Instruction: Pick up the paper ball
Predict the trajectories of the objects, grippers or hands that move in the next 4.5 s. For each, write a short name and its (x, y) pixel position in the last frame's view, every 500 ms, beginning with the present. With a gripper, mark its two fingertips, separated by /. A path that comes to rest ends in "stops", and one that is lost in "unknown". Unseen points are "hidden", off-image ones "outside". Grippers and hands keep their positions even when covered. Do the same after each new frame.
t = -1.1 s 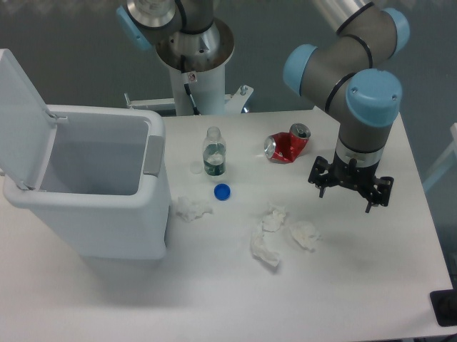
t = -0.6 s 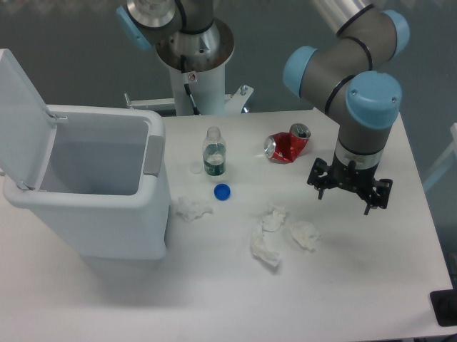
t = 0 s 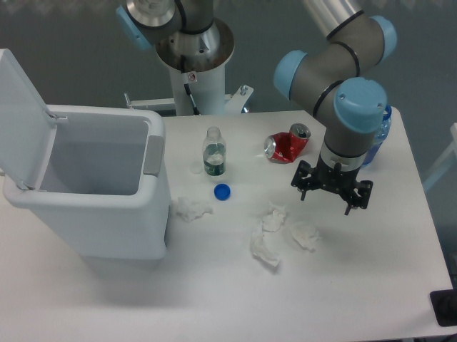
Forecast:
crumpled white paper ball: (193, 209) (193, 209) (193, 209) (193, 209) (193, 209) (193, 209) (193, 210) (192, 217) (240, 227) (276, 234)
gripper: (344, 210)/(304, 196) (310, 206)/(273, 192) (259, 224)/(224, 206) (230, 228)/(202, 202) (220, 222)/(201, 192) (212, 224)/(194, 194) (202, 221)/(187, 195) (197, 215)/(195, 213) (232, 225)/(232, 225) (302, 230)/(302, 230)

